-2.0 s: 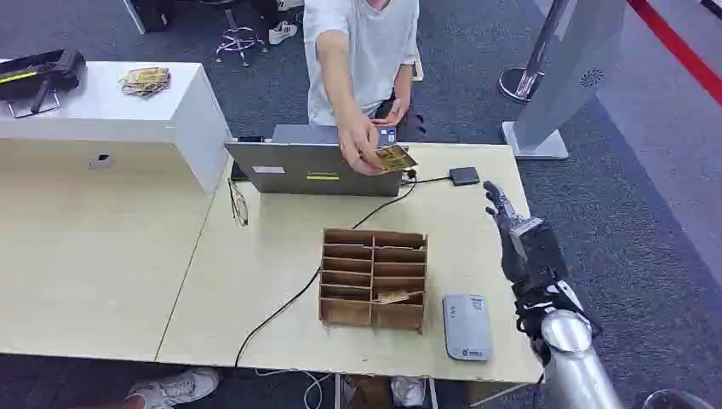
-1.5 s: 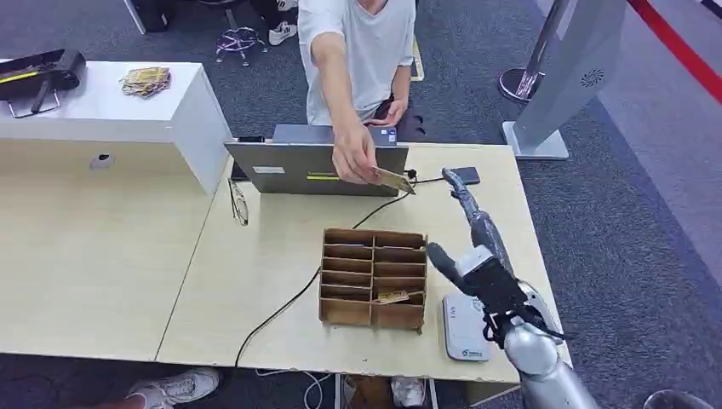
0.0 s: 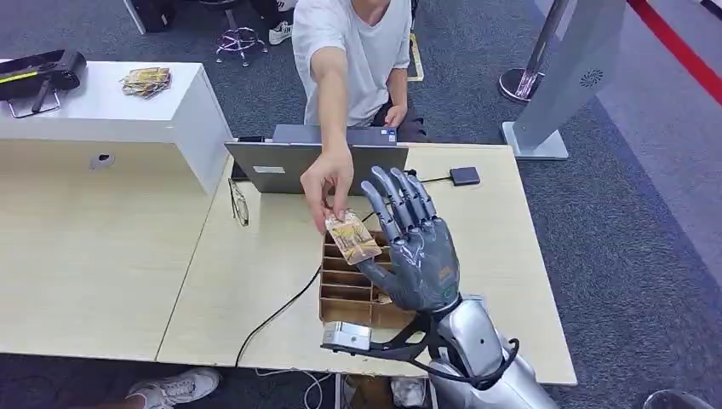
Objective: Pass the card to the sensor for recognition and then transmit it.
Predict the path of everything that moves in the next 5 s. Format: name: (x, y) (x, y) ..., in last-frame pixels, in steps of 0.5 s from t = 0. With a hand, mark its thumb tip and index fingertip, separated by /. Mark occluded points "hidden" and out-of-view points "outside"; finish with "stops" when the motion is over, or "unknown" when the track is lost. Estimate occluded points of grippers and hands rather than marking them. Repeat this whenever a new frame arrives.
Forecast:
yellow card: (352, 237) (347, 233) (343, 229) (340, 230) (347, 234) (368, 240) (398, 251) (433, 266) (461, 284) (476, 305) (484, 324)
robot hand: (360, 261)/(364, 183) (356, 249)/(355, 202) (352, 237)/(346, 220) (349, 234)/(343, 224) (357, 235)/(352, 224) (383, 241)/(380, 226) (413, 253)/(414, 238) (445, 270)/(451, 255) (472, 289)/(482, 275) (488, 309)/(496, 294) (496, 328)/(502, 310)
human hand on the left: (340, 216)/(324, 230) (337, 216)/(318, 233) (334, 217)/(311, 235) (409, 106)/(391, 99) (465, 42)/(465, 33) (439, 87)/(439, 89) (430, 108)/(429, 114) (431, 113)/(430, 120) (432, 117)/(430, 124) (434, 118)/(431, 125) (438, 120)/(434, 127)
human hand on the right: (388, 116)/(386, 127) (387, 116)/(385, 127) (386, 116)/(385, 127) (384, 116)/(383, 126) (380, 114)/(375, 122) (378, 109)/(365, 113) (377, 110)/(361, 113) (378, 115)/(361, 118) (379, 118)/(361, 121) (382, 119)/(364, 122) (387, 122)/(369, 124)

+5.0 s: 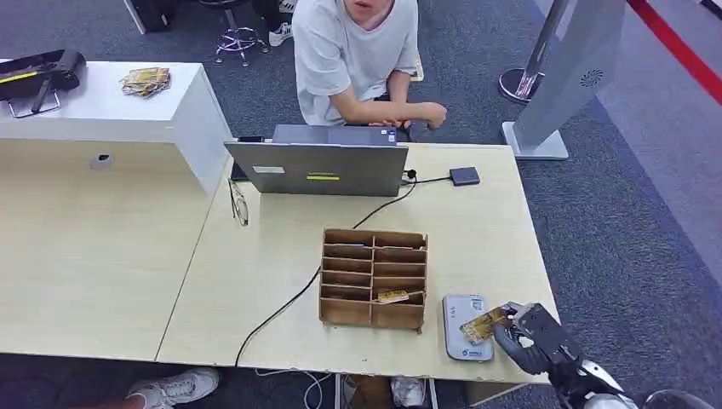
yellow card: (484, 324) (480, 331) (469, 332) (457, 328) (454, 327) (453, 326) (456, 317) (466, 303) (464, 285) (450, 257) (433, 239)
robot hand: (496, 328)/(502, 310) (492, 333)/(497, 315) (479, 335)/(485, 315) (468, 331)/(470, 309) (464, 328)/(467, 308) (464, 327)/(465, 306) (466, 317)/(472, 299) (474, 305)/(482, 290) (474, 289)/(478, 276) (459, 263)/(464, 248) (443, 244)/(447, 230)
human hand on the left: (438, 120)/(434, 127) (444, 121)/(439, 128) (444, 122)/(440, 129) (444, 122)/(440, 129) (444, 122)/(440, 129) (444, 122)/(440, 129) (444, 122)/(440, 129) (444, 122)/(440, 129) (446, 122)/(441, 129) (452, 112)/(453, 112) (463, 87)/(470, 82)

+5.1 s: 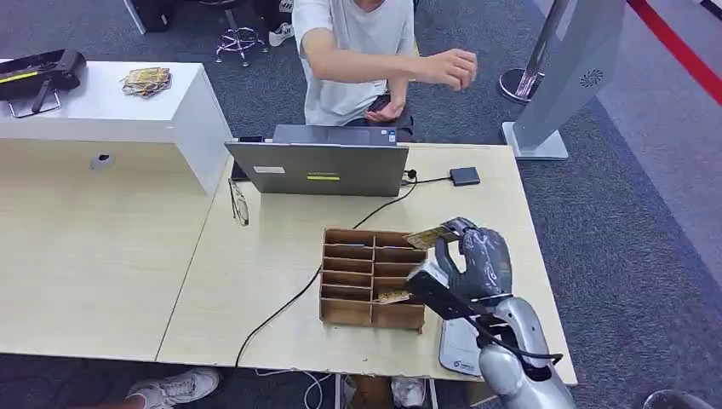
yellow card: (430, 236) (416, 213) (402, 189) (381, 166) (365, 126) (400, 55) (371, 103) (364, 103) (370, 107) (372, 113) (373, 114)
robot hand: (440, 241)/(443, 227) (425, 217)/(428, 203) (411, 194)/(413, 178) (396, 190)/(404, 147) (381, 210)/(395, 120) (371, 221)/(395, 137) (377, 240)/(408, 158) (378, 251)/(403, 173) (374, 263)/(389, 187) (378, 268)/(388, 195) (389, 269)/(397, 200)
human hand on the left: (466, 81)/(474, 76) (437, 123)/(434, 127) (408, 164)/(395, 177) (385, 158)/(366, 183) (365, 120)/(355, 137) (399, 69)/(402, 46) (372, 100)/(374, 113) (360, 103)/(358, 117) (367, 106)/(364, 124) (354, 113)/(342, 137) (353, 116)/(344, 136)
human hand on the right: (381, 111)/(365, 116) (381, 111)/(367, 117) (381, 112)/(368, 118) (381, 111)/(367, 118) (381, 108)/(363, 117) (380, 103)/(361, 114) (375, 100)/(364, 109) (365, 103)/(358, 111) (369, 106)/(363, 114) (375, 109)/(363, 116) (376, 109)/(361, 113)

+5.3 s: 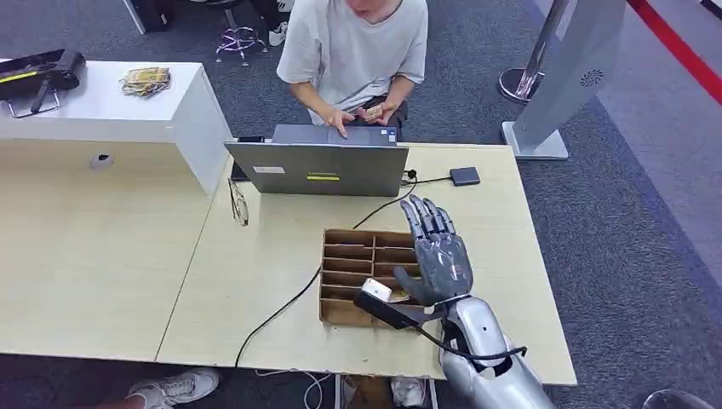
pale card: (398, 249) (398, 249) (398, 249) (398, 249) (398, 249) (398, 249) (399, 249) (403, 249) (405, 248) (403, 240) (394, 228)
robot hand: (396, 269)/(403, 202) (399, 271)/(404, 208) (400, 262)/(405, 234) (400, 266)/(404, 233) (394, 265)/(394, 230) (393, 261)/(390, 230) (395, 261)/(392, 232) (399, 256)/(397, 240) (400, 253)/(399, 241) (397, 243)/(396, 231) (391, 231)/(388, 220)
human hand on the left: (353, 118)/(345, 136) (352, 119)/(342, 134) (351, 120)/(345, 134) (351, 119)/(348, 134) (351, 119)/(348, 133) (351, 119)/(346, 132) (351, 120)/(346, 134) (350, 120)/(345, 132) (353, 121)/(349, 134) (356, 123)/(352, 137) (352, 105)/(347, 121)

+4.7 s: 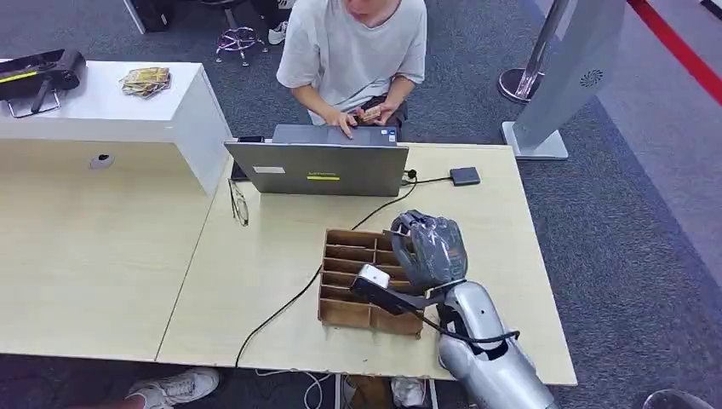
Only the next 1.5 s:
pale card: (402, 235) (389, 224) (384, 217) (375, 197)
robot hand: (396, 237)/(394, 226) (388, 227)/(385, 216) (381, 219)/(380, 207) (372, 203)/(370, 192)
human hand on the left: (357, 123)/(352, 138) (349, 93)/(343, 110) (340, 98)/(338, 136) (373, 173)/(351, 212)

